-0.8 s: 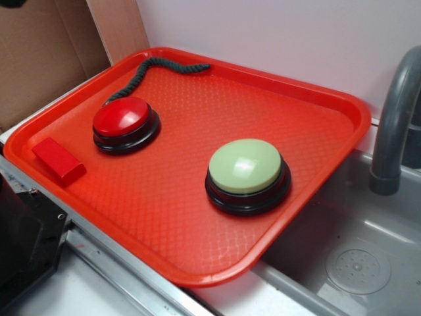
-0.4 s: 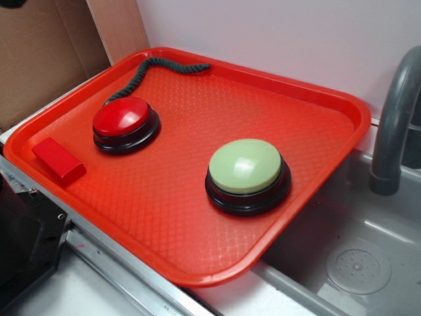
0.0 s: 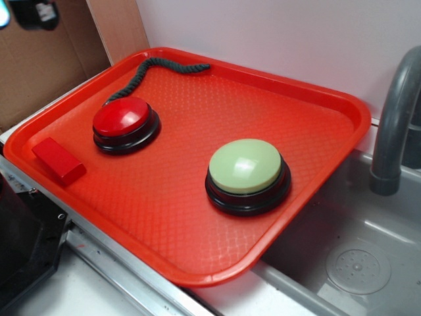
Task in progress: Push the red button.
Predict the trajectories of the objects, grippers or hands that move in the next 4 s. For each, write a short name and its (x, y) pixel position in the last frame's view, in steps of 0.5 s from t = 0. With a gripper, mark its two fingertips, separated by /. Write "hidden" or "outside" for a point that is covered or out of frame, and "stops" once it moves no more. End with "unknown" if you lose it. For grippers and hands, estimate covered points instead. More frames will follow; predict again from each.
robot's right gripper: (10, 34)/(51, 36) (45, 67)/(84, 72) (102, 103)/(132, 119) (109, 91)/(136, 106) (113, 104)/(141, 117) (105, 101)/(131, 120) (77, 55)/(106, 77) (61, 42)/(92, 60) (33, 29)/(69, 38)

